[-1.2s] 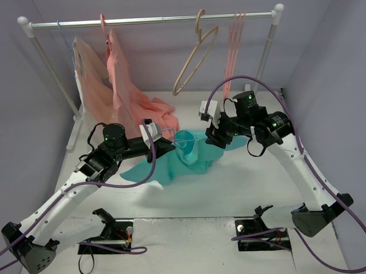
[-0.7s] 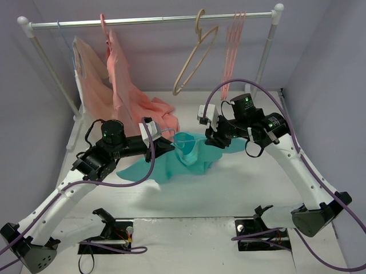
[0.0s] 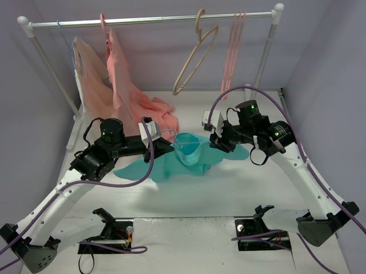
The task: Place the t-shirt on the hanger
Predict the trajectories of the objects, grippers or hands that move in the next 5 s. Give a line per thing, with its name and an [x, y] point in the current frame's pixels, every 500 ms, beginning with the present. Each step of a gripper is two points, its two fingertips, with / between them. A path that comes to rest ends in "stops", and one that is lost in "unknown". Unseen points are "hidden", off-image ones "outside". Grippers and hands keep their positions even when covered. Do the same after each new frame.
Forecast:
teal t-shirt: [182, 157] [180, 156] [186, 158] [196, 152] [198, 133] [189, 118] [182, 107] [178, 99] [170, 104] [168, 111] [168, 110]
blue wire hanger: [178, 148] [178, 146] [179, 144] [182, 129] [182, 98] [176, 73] [169, 54] [173, 41] [163, 47] [158, 57] [160, 58]
robot's left gripper: [173, 147]/[173, 148] [173, 145]/[173, 146] [165, 139]/[167, 144] [151, 134]/[154, 138] [113, 111]/[119, 114] [101, 121]/[108, 121] [94, 137]/[111, 135] [88, 145]/[106, 143] [88, 151]/[106, 149] [90, 153]/[108, 152] [84, 146]/[103, 145]
robot's right gripper: [210, 145]/[211, 142] [208, 146]/[208, 145] [211, 143]/[211, 142] [218, 135]/[218, 134] [229, 105]/[229, 104] [213, 94]/[214, 93] [189, 79]/[190, 78] [179, 68]/[180, 68] [163, 73]/[164, 73] [151, 87]/[164, 87] [184, 82]/[210, 76]

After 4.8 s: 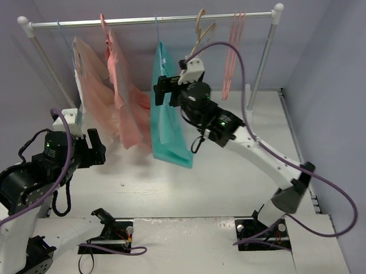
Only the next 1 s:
robot's left gripper: [87, 148]/[105, 147] [80, 145]/[99, 145] [83, 145]/[102, 146]
robot's right gripper: [156, 86]/[179, 82] [250, 106]/[278, 104] [271, 126]/[299, 127]

